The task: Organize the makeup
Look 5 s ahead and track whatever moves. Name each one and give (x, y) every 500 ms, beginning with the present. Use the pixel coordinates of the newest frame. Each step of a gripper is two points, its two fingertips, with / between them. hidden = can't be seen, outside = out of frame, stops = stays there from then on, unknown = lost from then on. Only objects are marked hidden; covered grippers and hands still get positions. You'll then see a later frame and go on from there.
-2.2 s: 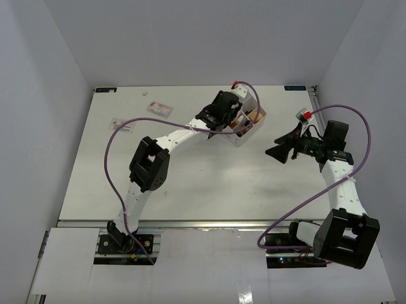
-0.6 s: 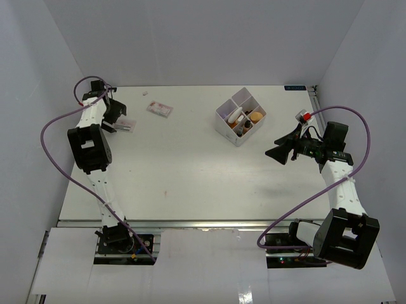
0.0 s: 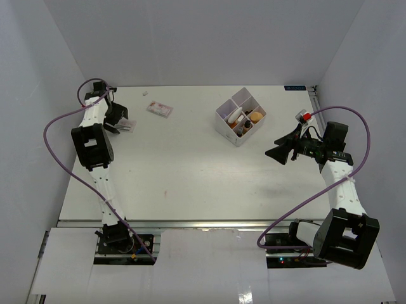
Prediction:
clear eyelash packet with dark stripes: (123, 125) (125, 132) (127, 138) (127, 139) (128, 139) (128, 139) (127, 140) (137, 140) (190, 142) (220, 149) (230, 150)
robot's left gripper: (119, 132)/(126, 119) (119, 133)/(126, 121) (118, 149)/(128, 136) (118, 148)/(130, 135) (121, 149)/(132, 135) (123, 148)/(134, 134) (119, 148)/(132, 135) (123, 146)/(133, 137) (183, 141)/(191, 137) (213, 146)/(220, 155) (221, 146)/(230, 158)
robot's right gripper: (265, 151)/(274, 142) (265, 151)/(274, 142) (265, 152)/(274, 141) (265, 152)/(274, 141) (265, 152)/(274, 141) (265, 152)/(274, 141) (265, 152)/(274, 141) (265, 152)/(274, 141) (263, 154)/(271, 143) (252, 138)/(259, 128) (233, 136)/(244, 134)

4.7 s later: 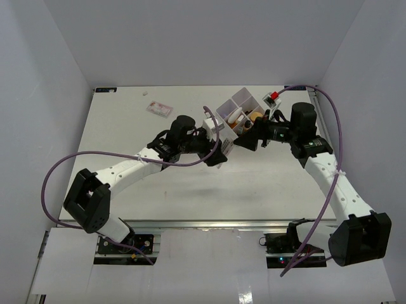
clear eyelash packet with dark stripes: (224, 153) (233, 149) (235, 146) (235, 144) (239, 127) (242, 107) (244, 95) (245, 94) (243, 98) stops
robot's left gripper: (219, 147)/(226, 158) (224, 145)/(232, 158) (226, 143)/(234, 156) (224, 140)/(234, 153) (210, 129)/(226, 145) (161, 132)/(184, 140) (150, 132)/(173, 137) (149, 132)/(173, 137) (149, 132)/(172, 136) (149, 132)/(172, 137) (151, 126)/(159, 124)
robot's right gripper: (234, 140)/(243, 134) (232, 137)/(242, 135) (232, 140)/(237, 138) (233, 138)/(234, 138) (239, 132)/(240, 131) (246, 100)/(248, 99) (253, 80)/(255, 81) (254, 86)/(256, 87) (252, 89)/(255, 91) (246, 87)/(254, 92) (232, 118)/(240, 109)

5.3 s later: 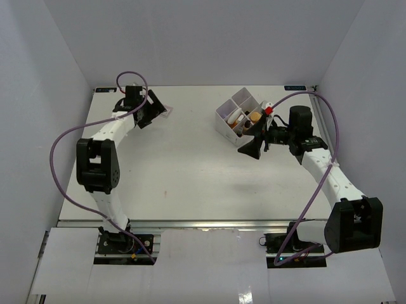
clear pink makeup packet: (160, 109) (160, 109) (160, 109) (160, 109) (169, 115) (189, 132) (200, 138) (205, 141) stops
robot's left gripper: (151, 122)/(165, 111) (151, 114)/(161, 105) (150, 94)/(159, 89) (148, 102)/(158, 97) (156, 103)/(166, 101) (179, 123)/(188, 124) (182, 137)/(191, 137) (186, 145)/(201, 147) (191, 138)/(209, 141) (191, 141)/(209, 144) (194, 142)/(209, 145)
robot's right gripper: (237, 149)/(244, 133) (243, 148)/(249, 133) (243, 149)/(249, 133) (244, 149)/(249, 133) (244, 149)/(250, 133) (248, 147)/(255, 132) (253, 145)/(261, 130) stops

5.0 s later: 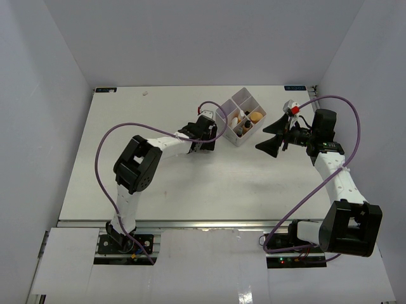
clear pink makeup packet: (204, 141) (199, 148) (208, 157) (213, 162) (213, 162) (214, 159) (214, 156) (224, 133) (236, 113) (247, 98) (247, 96)
robot's left gripper: (194, 142)/(209, 145) (190, 150)/(204, 152) (199, 158)/(211, 165) (204, 163)/(215, 174) (202, 160)/(213, 171) (204, 159)/(215, 170) (202, 151)/(218, 165) (180, 135)/(200, 146) (143, 144)/(167, 150) (143, 148)/(166, 152) (144, 148)/(166, 152)
robot's right gripper: (255, 145)/(263, 130) (256, 145)/(263, 130) (233, 138)/(239, 126) (212, 143)/(221, 138) (211, 157)/(217, 155) (212, 158)/(213, 157) (214, 155)/(215, 154) (225, 129)/(227, 129) (240, 96)/(242, 96) (251, 95)/(253, 96) (255, 90)/(256, 92)

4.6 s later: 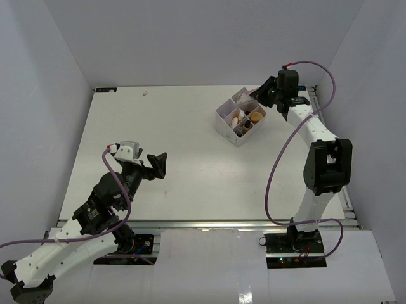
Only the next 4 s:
robot's left gripper: (143, 148)/(166, 152) (144, 149)/(166, 152) (144, 149)/(166, 152) (144, 149)/(166, 152) (144, 149)/(167, 153) (151, 150)/(173, 156) (161, 153)/(182, 162) (166, 156)/(185, 166) (167, 157)/(186, 167)
robot's right gripper: (251, 95)/(253, 96) (255, 90)/(256, 92) (253, 93)/(254, 95) (251, 92)/(254, 96) (247, 88)/(251, 93) (247, 98)/(260, 101) (266, 144)/(286, 133) (277, 159)/(297, 153) (280, 157)/(301, 152)

